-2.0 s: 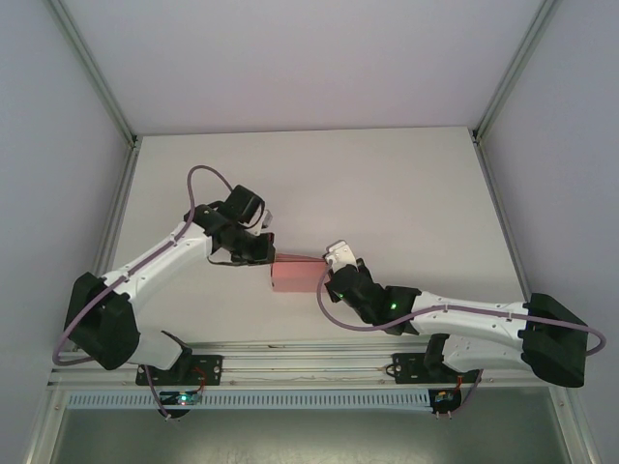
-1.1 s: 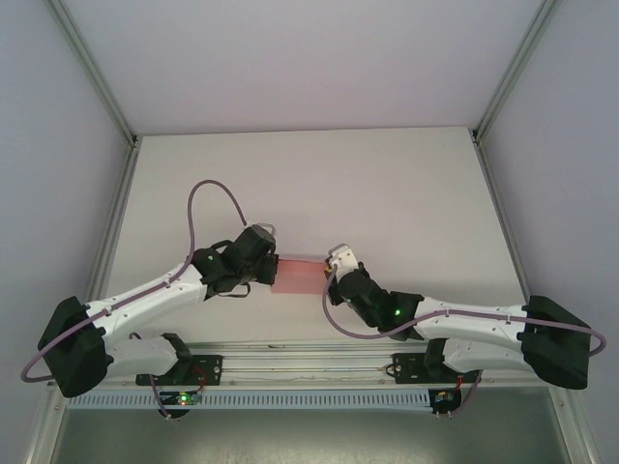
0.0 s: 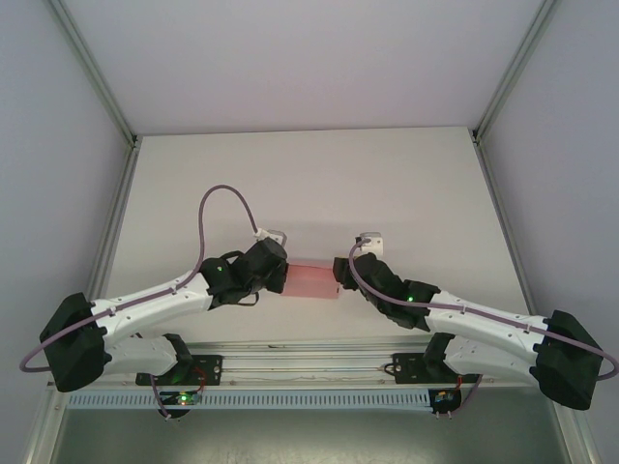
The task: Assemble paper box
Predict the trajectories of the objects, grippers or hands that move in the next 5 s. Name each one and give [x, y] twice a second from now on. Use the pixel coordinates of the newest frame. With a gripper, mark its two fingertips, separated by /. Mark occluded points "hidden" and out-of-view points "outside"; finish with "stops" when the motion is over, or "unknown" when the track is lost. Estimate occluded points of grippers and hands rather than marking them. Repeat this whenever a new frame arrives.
robot's left gripper: [281, 267]/[281, 267] [274, 272]/[289, 277] [257, 259]/[291, 261] [266, 267]/[283, 262] [279, 263]/[282, 261] [279, 260]/[281, 259] [284, 256]/[286, 256] [284, 256]/[285, 255] [284, 255]/[284, 255] [279, 262]/[288, 261] [271, 273]/[288, 273]
robot's right gripper: [337, 260]/[351, 259] [335, 265]/[346, 265] [335, 266]/[346, 266] [335, 266]/[346, 267] [335, 266]/[345, 267] [334, 264]/[344, 265] [336, 265]/[346, 265] [334, 264]/[341, 264] [334, 264]/[338, 263] [333, 269]/[338, 267] [327, 271]/[338, 268]

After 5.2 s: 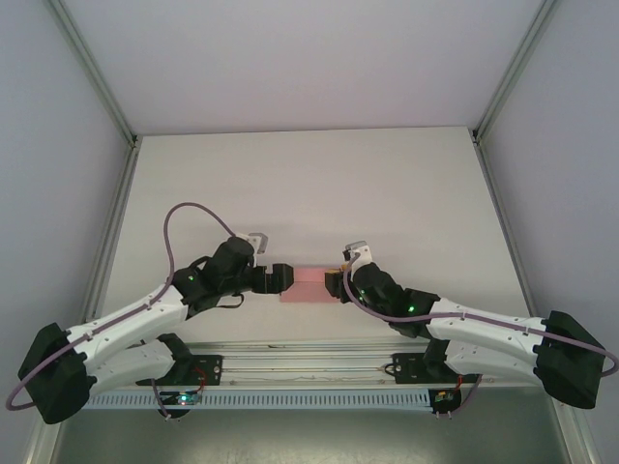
pink paper box: [310, 285] [310, 285] [310, 284] [311, 278] [318, 261] [322, 250] stops
robot's left gripper: [263, 270]/[292, 272] [242, 253]/[276, 252] [227, 255]/[262, 253] [218, 262]/[254, 259] [215, 262]/[251, 258] [214, 265]/[249, 260] [214, 265]/[249, 260] [213, 264]/[248, 259] [162, 232]/[198, 219] [168, 232]/[202, 225] [176, 219]/[209, 214]
robot's right gripper: [326, 273]/[340, 268] [315, 277]/[342, 258] [302, 292]/[308, 256] [305, 289]/[305, 272] [312, 264]/[312, 250] [314, 256]/[314, 240] [314, 275]/[317, 244] [311, 274]/[323, 239] [411, 216]/[448, 216] [406, 218]/[440, 218] [400, 210]/[432, 208]

